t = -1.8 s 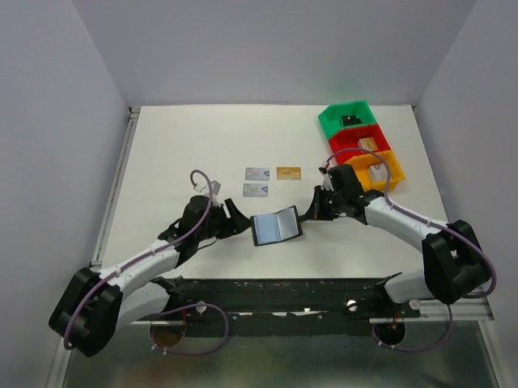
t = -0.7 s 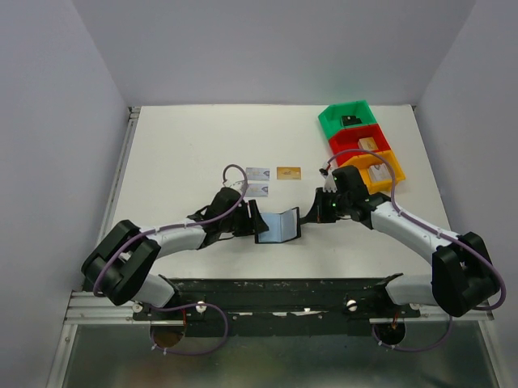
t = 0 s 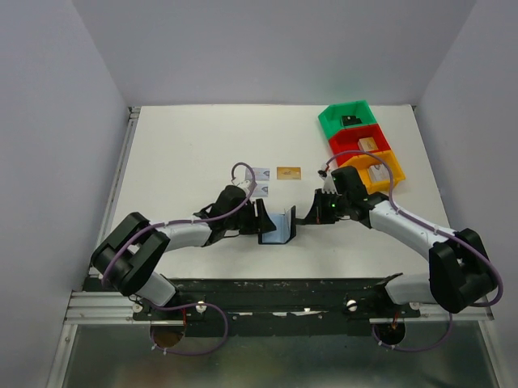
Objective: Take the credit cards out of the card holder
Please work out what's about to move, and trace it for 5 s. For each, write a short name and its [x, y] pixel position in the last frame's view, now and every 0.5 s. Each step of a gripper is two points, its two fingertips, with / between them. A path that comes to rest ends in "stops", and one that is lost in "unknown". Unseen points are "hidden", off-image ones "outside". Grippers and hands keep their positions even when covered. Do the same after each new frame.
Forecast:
black card holder with blue sleeves: [278, 227] [280, 227] [282, 229] [283, 229] [285, 229] [287, 229] [290, 229] [290, 228] [285, 228] stops
robot's left gripper: [264, 229]/[277, 228] [280, 223]/[292, 225] [295, 218]/[307, 222] [269, 220]/[286, 221] [263, 226]/[279, 227] [266, 228]/[282, 229] [276, 230]/[290, 232] [288, 226]/[301, 229] [296, 225]/[308, 229] [270, 224]/[285, 227] [260, 220]/[276, 221]
robot's right gripper: [305, 221]/[305, 221] [308, 223]/[308, 223] [314, 231]/[314, 231] [316, 233]/[316, 233] [316, 233]/[316, 233] [316, 233]/[316, 233] [315, 233]/[315, 233] [314, 233]/[314, 233] [315, 234]/[315, 234] [314, 231]/[315, 231] [314, 228]/[325, 229]

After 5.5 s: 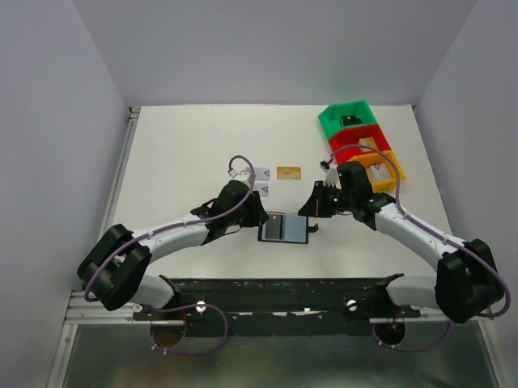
robot's left gripper: [260, 217]/[269, 217] [265, 222]/[266, 222] [265, 224]/[266, 224] stops
robot's right gripper: [299, 212]/[300, 212] [283, 219]/[285, 220] [282, 225]/[285, 226] [281, 226]/[284, 227] [281, 228]/[282, 228] [282, 228]/[282, 228] [281, 228]/[282, 228] [279, 227]/[281, 228] [277, 228]/[280, 230] [274, 227]/[277, 229] [274, 228]/[276, 229]

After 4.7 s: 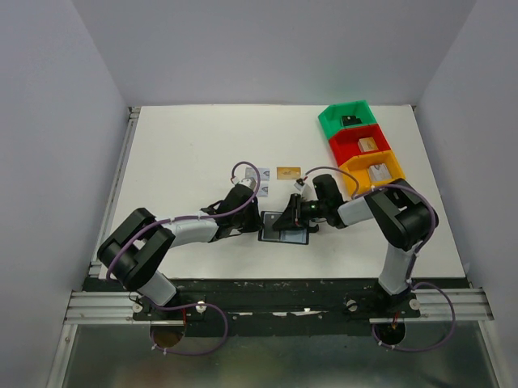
black credit card: [272, 226] [274, 227] [274, 227] [275, 227] [276, 228] [276, 228] [277, 229] [282, 230] [295, 228] [290, 214] [286, 225]
robot's left gripper: [265, 226]/[265, 226] [265, 225]/[265, 225] [265, 225]/[265, 225] [265, 225]/[265, 225] [265, 225]/[265, 225] [264, 225]/[264, 225] [264, 225]/[264, 225] [263, 225]/[263, 225] [259, 227]/[259, 227] [251, 204]/[270, 206] [254, 200]/[261, 224]
robot's right gripper: [273, 227]/[276, 229] [274, 228]/[277, 229] [275, 228]/[278, 229] [276, 228]/[278, 229] [278, 230]/[280, 231] [279, 231]/[281, 231] [281, 231]/[282, 231] [286, 232]/[286, 232] [298, 231]/[298, 231] [301, 213]/[301, 213] [290, 238]/[290, 238]

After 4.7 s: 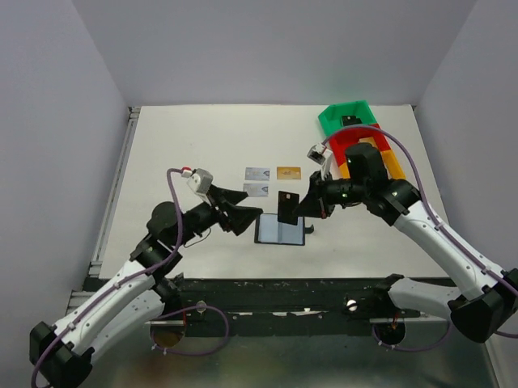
black credit card: [288, 208] [285, 236] [282, 245] [278, 240] [268, 219] [261, 204] [261, 202] [263, 207] [263, 213] [260, 211] [239, 187]
robot's left gripper: [248, 195]/[263, 209] [266, 210]/[268, 230] [276, 226]/[273, 240] [277, 239]/[277, 239] [258, 211]/[258, 211] [248, 199]/[248, 199] [249, 198]/[249, 199] [245, 196]/[248, 208] [252, 203]/[253, 210] [253, 209]/[253, 209] [223, 173]/[223, 173]
robot's right gripper: [294, 213]/[294, 213] [291, 246]/[291, 246] [288, 246]/[288, 246] [286, 248]/[287, 242] [292, 219]/[300, 206] [272, 212]/[276, 203] [269, 207]/[269, 207] [273, 210]/[273, 210] [273, 218]/[273, 218] [273, 219]/[273, 218] [291, 211]/[302, 200]

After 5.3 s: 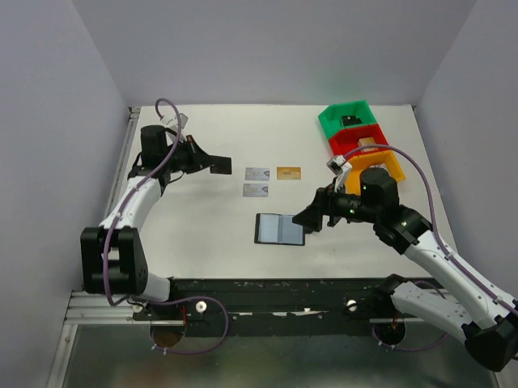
robot's left gripper: [216, 159]/[216, 159] [214, 160]/[214, 160] [217, 160]/[217, 160] [221, 161]/[221, 161] [218, 161]/[222, 159] [203, 160]/[212, 155] [179, 162]/[202, 149] [221, 201]/[239, 190] [241, 217]/[258, 210] [265, 212]/[279, 211] [279, 218]/[296, 219]
robot's right gripper: [293, 219]/[306, 208] [292, 226]/[305, 216] [290, 227]/[304, 218] [288, 228]/[302, 221] [288, 229]/[302, 221] [290, 226]/[306, 220] [304, 213]/[329, 211] [310, 222]/[324, 221] [311, 229]/[317, 229] [311, 221]/[311, 221] [306, 222]/[306, 222]

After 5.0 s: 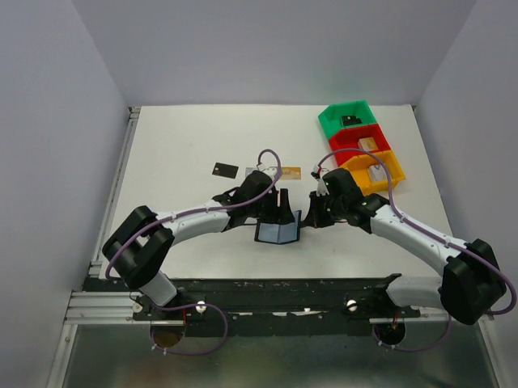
robot's left gripper: [279, 218]/[295, 219] [279, 224]/[295, 226] [282, 224]/[298, 227] [278, 223]/[295, 226] [279, 225]/[296, 227] [278, 226]/[294, 228] [269, 223]/[286, 225] [269, 214]/[287, 216] [282, 221]/[299, 225] [276, 220]/[294, 224] [275, 221]/[294, 225]

